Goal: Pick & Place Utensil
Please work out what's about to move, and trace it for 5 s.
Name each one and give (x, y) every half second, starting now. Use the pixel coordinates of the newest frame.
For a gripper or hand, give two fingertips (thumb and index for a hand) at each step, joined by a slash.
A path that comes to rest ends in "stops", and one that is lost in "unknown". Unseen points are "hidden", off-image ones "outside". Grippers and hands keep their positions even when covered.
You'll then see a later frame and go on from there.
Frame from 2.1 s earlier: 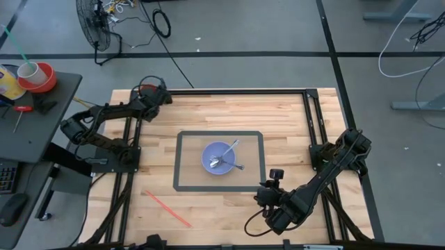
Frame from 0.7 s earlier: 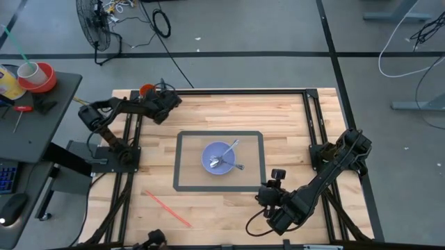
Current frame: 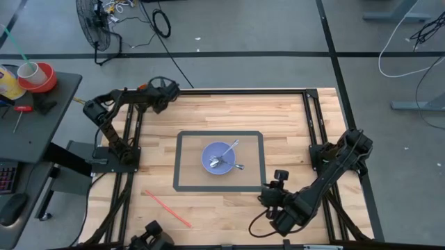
robot's left gripper: (141, 101)/(155, 94) (141, 100)/(153, 92) (141, 99)/(152, 93) (143, 101)/(155, 97) (144, 107)/(155, 104) (142, 107)/(153, 105) (145, 100)/(157, 98) (149, 98)/(160, 97) (150, 105)/(161, 107) (155, 112)/(165, 109) (148, 108)/(159, 104)

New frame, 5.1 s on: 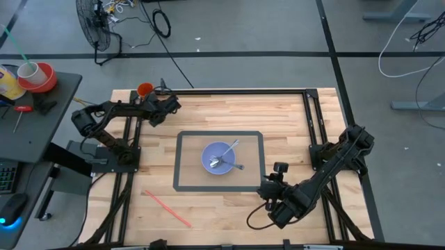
robot's left gripper: (147, 107)/(160, 103) (145, 102)/(159, 95) (140, 99)/(154, 92) (140, 97)/(154, 90) (139, 96)/(153, 89) (139, 96)/(153, 89) (139, 96)/(154, 90) (139, 96)/(154, 90) (139, 96)/(154, 89) (145, 100)/(160, 94) (147, 100)/(160, 93)
robot's right gripper: (263, 181)/(264, 176) (263, 168)/(264, 163) (263, 161)/(264, 156) (262, 162)/(263, 157) (258, 164)/(259, 159) (265, 161)/(266, 156) (275, 161)/(274, 156) (279, 142)/(280, 137) (279, 146)/(279, 141) stops

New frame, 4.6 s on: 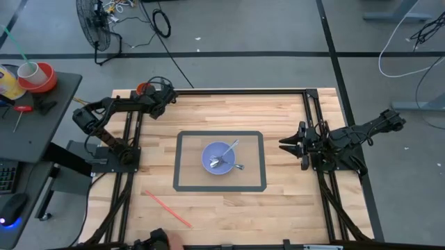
human hand: (165, 244)/(167, 232) (163, 241)/(163, 227) (165, 238)/(164, 221) (160, 235)/(157, 215) (161, 247)/(159, 231) (161, 248)/(161, 235) outside outside outside outside outside
robot's left gripper: (147, 100)/(161, 95) (147, 101)/(160, 93) (146, 102)/(158, 92) (142, 100)/(152, 89) stops

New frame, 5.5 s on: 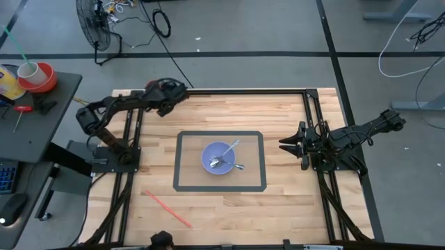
orange plastic cup: (155, 90) (170, 100) (185, 110) (193, 115) (196, 118) (204, 100) (207, 95) (206, 98) (204, 101) (204, 103) (205, 105)
robot's left gripper: (150, 93)/(161, 85) (161, 99)/(174, 94) (179, 109)/(194, 110) (188, 116)/(202, 121) (189, 113)/(203, 119) (198, 92)/(211, 98) (201, 90)/(212, 97) (200, 89)/(212, 96) (197, 92)/(208, 97) (197, 100)/(208, 107) (200, 102)/(210, 108)

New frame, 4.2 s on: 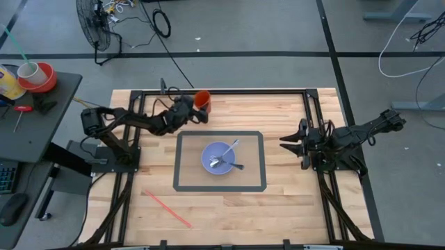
orange plastic cup: (203, 102) (204, 104) (205, 106) (206, 108) (206, 110) stops
robot's left gripper: (197, 98)/(208, 103) (198, 103)/(209, 109) (199, 102)/(210, 108) (200, 103)/(211, 110) (199, 103)/(212, 111) (202, 105)/(214, 114) (202, 106)/(213, 116) (200, 111)/(211, 122) (195, 113)/(206, 125) (192, 112)/(202, 124) (198, 110)/(207, 123)
robot's right gripper: (280, 145)/(280, 140) (281, 144)/(281, 138) (274, 144)/(274, 138) (271, 142)/(272, 137) (266, 138)/(268, 133) (260, 138)/(265, 126) (250, 135)/(259, 120) (246, 136)/(254, 121) (226, 122)/(232, 106) (212, 121)/(215, 105) (209, 118)/(213, 103)

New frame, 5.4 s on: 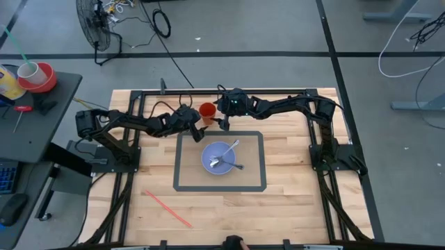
orange plastic cup: (208, 113) (207, 113) (209, 113) (210, 115) (211, 115) (211, 113) (210, 111) (213, 113) (226, 120) (244, 135) (248, 140)
robot's left gripper: (200, 113)/(208, 127) (199, 113)/(207, 127) (202, 112)/(211, 125) (204, 115)/(212, 128) (206, 117)/(213, 130) (206, 113)/(214, 127) (200, 108)/(209, 122) (189, 107)/(198, 121) (189, 110)/(198, 124) (196, 113)/(204, 128) (198, 113)/(206, 127)
robot's right gripper: (211, 118)/(213, 103) (211, 117)/(213, 102) (213, 117)/(213, 102) (214, 120)/(214, 105) (213, 120)/(213, 105) (212, 118)/(213, 104) (213, 117)/(214, 102) (216, 119)/(216, 104) (229, 125)/(230, 110) (247, 140)/(249, 127) (252, 148)/(254, 136)

